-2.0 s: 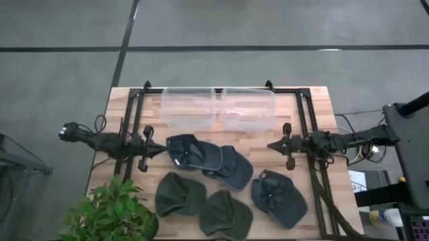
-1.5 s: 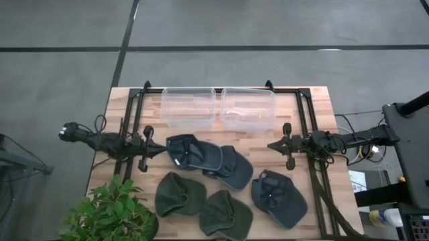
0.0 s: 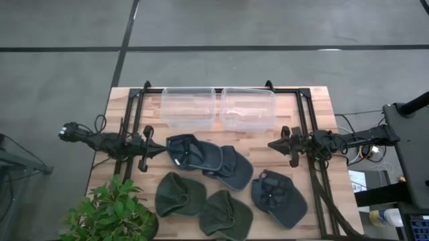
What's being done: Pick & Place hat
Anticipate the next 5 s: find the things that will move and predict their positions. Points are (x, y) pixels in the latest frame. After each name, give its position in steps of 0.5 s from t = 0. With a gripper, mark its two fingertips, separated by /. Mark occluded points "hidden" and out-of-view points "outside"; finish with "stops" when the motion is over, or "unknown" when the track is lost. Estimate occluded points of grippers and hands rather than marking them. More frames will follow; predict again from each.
navy blue cap: (280, 198) (280, 198) (280, 198) (280, 198) (280, 198) (280, 198) (281, 196) (277, 176) (254, 161) (233, 139) (233, 105)
right gripper: (268, 144)/(268, 145) (272, 155)/(273, 158) (276, 166)/(278, 171) (285, 173)/(289, 181) (285, 185)/(292, 196) (278, 194)/(283, 203) (279, 197)/(281, 200) (281, 181)/(282, 183) (265, 158)/(267, 160) (246, 134)/(247, 136) (246, 102)/(247, 104)

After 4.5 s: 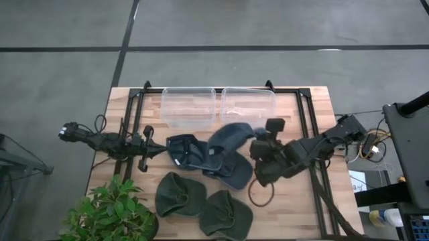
navy blue cap: (233, 139) (233, 105) (243, 100) (245, 104) (248, 109) (250, 114) (250, 114) (249, 114) (249, 114) (251, 115) (255, 115)
clear plastic bin: (248, 109) (248, 109) (248, 109) (248, 109) (250, 112) (253, 116) (253, 116) (253, 116) (254, 117) (255, 117) (260, 117)
right gripper: (246, 134)/(247, 136) (246, 102)/(247, 104) (249, 100)/(250, 102) (249, 105)/(250, 107) (249, 111)/(250, 113) (250, 115)/(252, 117) (249, 114)/(251, 116) (248, 114)/(250, 116) (247, 114)/(249, 117) (248, 115)/(251, 118) (251, 115)/(255, 120)

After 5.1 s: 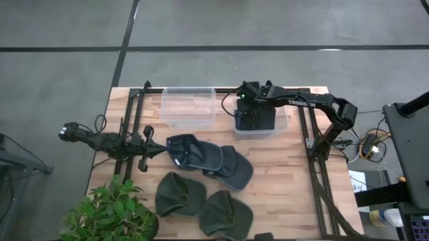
navy blue cap: (255, 115) (254, 114) (253, 113) (253, 113) (255, 112) (256, 105) stops
clear plastic bin: (260, 117) (259, 115) (258, 114) (258, 114) (260, 112) (260, 106) stops
right gripper: (251, 114)/(255, 120) (248, 109)/(251, 116) (243, 116)/(246, 124) (238, 142)/(240, 152) (237, 153)/(240, 163) (235, 155)/(239, 165) (230, 159)/(235, 171) (227, 163)/(233, 174) (226, 167)/(230, 176) (226, 170)/(229, 174) (227, 171)/(228, 174)

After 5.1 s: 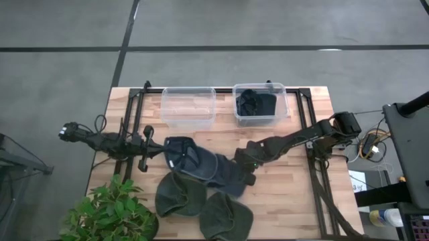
navy blue cap: (224, 174) (230, 163) (239, 151) (235, 147) (231, 132) (237, 112) (255, 98) (261, 94) (259, 97) (258, 100) (257, 102)
right gripper: (227, 171)/(228, 173) (230, 161)/(232, 163) (238, 150)/(240, 152) (241, 142)/(242, 144) (242, 129)/(244, 131) (248, 111)/(249, 113) (259, 100)/(260, 102) (262, 97)/(262, 99) (259, 100)/(260, 102) (256, 103)/(257, 105) (254, 105)/(256, 108)

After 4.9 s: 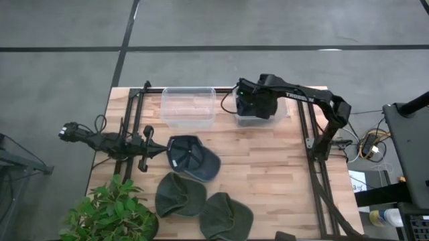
right gripper: (254, 105)/(256, 108) (253, 103)/(257, 109) (253, 99)/(257, 106) (253, 99)/(256, 108) (238, 118)/(240, 128) (217, 140)/(220, 151) (207, 148)/(210, 160) (204, 150)/(207, 162) (203, 151)/(207, 163) (203, 153)/(206, 163) (204, 158)/(206, 163)

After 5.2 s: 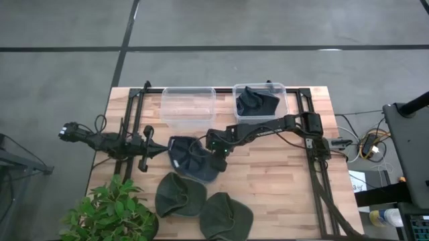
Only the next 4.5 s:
navy blue cap with white tag: (194, 159) (198, 157) (212, 131) (229, 99) (245, 86) (256, 94) (252, 99) stops
right gripper: (204, 160)/(206, 163) (210, 152)/(212, 154) (225, 128)/(226, 130) (240, 100)/(242, 102) (252, 88)/(254, 90) (260, 94)/(261, 96) (255, 101)/(257, 103) (253, 103)/(256, 107) (253, 101)/(256, 107) (253, 102)/(256, 110)

